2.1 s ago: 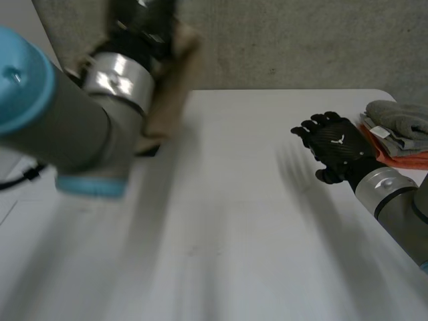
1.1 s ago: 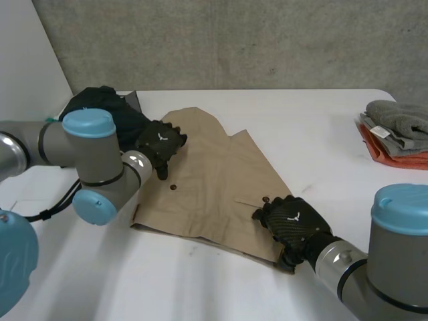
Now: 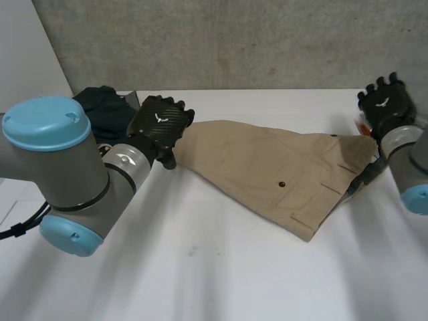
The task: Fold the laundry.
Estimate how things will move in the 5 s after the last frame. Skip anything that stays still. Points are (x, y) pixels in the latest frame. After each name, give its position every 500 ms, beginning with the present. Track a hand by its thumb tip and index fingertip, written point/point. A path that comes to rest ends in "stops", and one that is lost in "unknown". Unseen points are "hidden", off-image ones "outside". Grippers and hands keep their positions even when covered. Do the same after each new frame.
tan khaki shorts: (281, 171) (281, 171) (271, 157) (281, 124) (181, 107) (227, 184) (227, 195) (227, 195) (223, 197) (219, 200) (213, 194)
left robot hand: (171, 167)/(192, 112) (168, 166)/(188, 110) (173, 189)/(196, 134) (150, 120)/(153, 97) outside (159, 96)/(159, 67) (146, 132)/(163, 66) (152, 301)/(175, 251) (150, 263)/(170, 222) (148, 226)/(164, 192) (152, 160)/(165, 134)
right robot hand: (373, 137)/(360, 97) (290, 234)/(281, 178) (299, 169)/(288, 137) (320, 64)/(314, 33) outside (295, 105)/(294, 74) (322, 163)/(287, 110) (326, 226)/(302, 199) (332, 230)/(305, 190) (339, 234)/(308, 181) (282, 276)/(259, 223)

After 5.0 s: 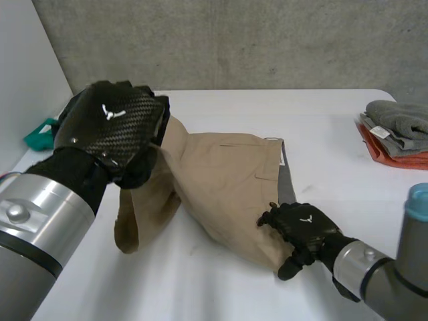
tan khaki shorts: (213, 194) (252, 223) (262, 177) (254, 82) (252, 116) (260, 196) (272, 206) (276, 196) (298, 204) (312, 211) (302, 220)
left robot hand: (152, 160)/(165, 134) (145, 258)/(161, 227) (142, 215)/(155, 186) (143, 78)/(148, 56) (157, 129)/(163, 104) (166, 178)/(176, 150) (198, 156)/(211, 116) (215, 142)/(232, 82) (210, 148)/(230, 77) (219, 162)/(238, 88) (275, 202)/(302, 134)
right robot hand: (282, 276)/(259, 223) (353, 251)/(325, 217) (371, 176)/(349, 152) (353, 67)/(344, 46) (331, 130)/(315, 106) (348, 196)/(321, 169) (352, 179)/(334, 150) (354, 212)/(339, 163) (371, 223)/(353, 177) (327, 209)/(307, 174) (355, 199)/(341, 143)

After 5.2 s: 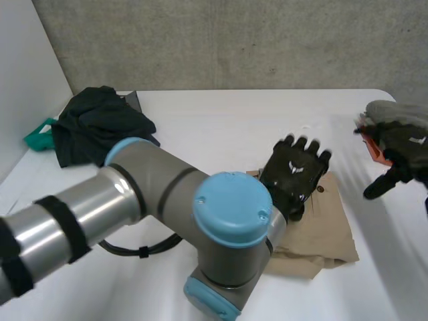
tan khaki shorts: (298, 224) (291, 224) (288, 224) (288, 203) (321, 126) (400, 90) (400, 117) (401, 122) stops
dark navy shorts: (104, 128) (104, 128) (104, 128) (104, 128) (104, 128) (104, 128) (104, 128) (104, 128) (104, 128) (104, 128) (122, 138)
left robot hand: (298, 218)/(328, 153) (244, 249)/(265, 192) (268, 182)/(316, 102) (276, 203)/(338, 119) (276, 174)/(338, 82) (274, 149)/(330, 44) (272, 160)/(324, 64) (269, 139)/(313, 51) (222, 66)/(236, 18) (95, 128)/(103, 92) (130, 144)/(141, 115)
right robot hand: (366, 195)/(355, 131) (327, 242)/(307, 188) (322, 259)/(290, 192) (310, 239)/(292, 180) (320, 154)/(309, 120) outside outside outside outside (299, 185)/(264, 128) (315, 204)/(281, 149)

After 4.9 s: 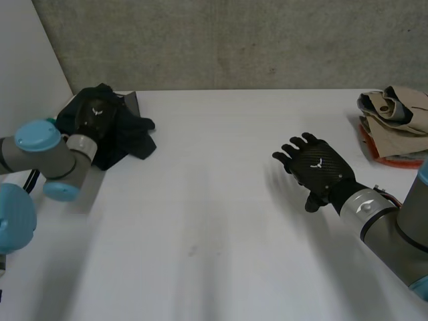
dark navy shorts: (106, 126) (189, 185) (223, 209) (231, 218) (251, 236) (253, 214) (241, 164) (224, 23) (244, 184) (234, 204) (234, 204)
left robot hand: (114, 134)/(122, 107) (197, 184)/(217, 148) (172, 206)/(189, 149) (128, 190)/(137, 126) (139, 179)/(154, 131) (153, 143)/(167, 109) (159, 82)/(164, 59) outside (140, 47)/(144, 20) (163, 88)/(171, 24) (191, 211)/(209, 140)
right robot hand: (309, 209)/(274, 155) (340, 185)/(311, 126) (324, 211)/(292, 152) (321, 262)/(289, 222) (329, 232)/(290, 187) (318, 156)/(285, 111) (301, 82)/(292, 57) outside (316, 60)/(306, 30) (295, 90)/(287, 31) (344, 181)/(304, 138)

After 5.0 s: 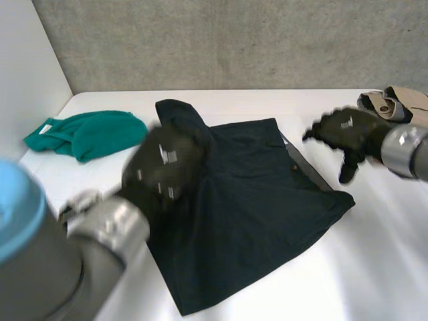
dark navy shorts: (234, 204) (234, 204) (234, 204) (234, 204) (235, 203) (235, 203) (264, 231) (250, 103) (228, 111) (240, 177) (247, 131)
left robot hand: (191, 211)/(209, 140) (192, 316)/(215, 264) (190, 293)/(212, 250) (200, 313)/(219, 272) (205, 320)/(226, 278) (204, 309)/(223, 278) (176, 298)/(187, 271) (141, 58)/(145, 45) (140, 88)/(146, 67) (126, 187)/(138, 160) (125, 93)/(133, 80)
right robot hand: (344, 181)/(304, 138) (344, 222)/(316, 195) (351, 221)/(326, 190) (349, 228)/(322, 188) (348, 216)/(326, 187) (346, 219)/(324, 191) (391, 271)/(356, 241) (363, 65)/(349, 40) (318, 91)/(300, 67) (332, 194)/(307, 168) (340, 105)/(323, 84)

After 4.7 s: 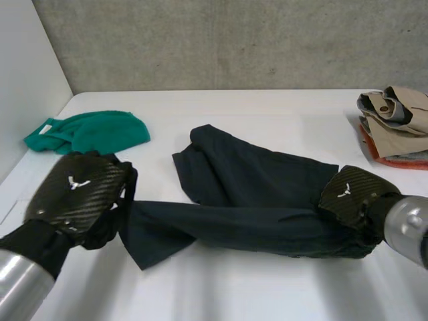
dark navy shorts: (251, 207) (244, 80) (240, 149) (238, 208) (241, 222) (241, 222) (237, 217) (237, 217) (239, 217) (254, 233) (260, 192)
left robot hand: (118, 227)/(132, 199) (130, 3)/(134, 0) (132, 159)/(144, 137) (138, 267)/(159, 225) (167, 193)/(190, 141) (199, 174)/(210, 152) (164, 182)/(172, 164) (149, 247)/(168, 197) (153, 293)/(177, 249) (159, 290)/(183, 255) (187, 160)/(197, 136)
right robot hand: (348, 237)/(320, 211) (334, 17)/(324, 0) (333, 148)/(314, 126) (332, 257)/(306, 231) (336, 273)/(312, 244) (334, 273)/(310, 243) (333, 272)/(309, 241) (333, 265)/(310, 235) (337, 258)/(313, 228) (348, 264)/(326, 239) (328, 172)/(312, 151)

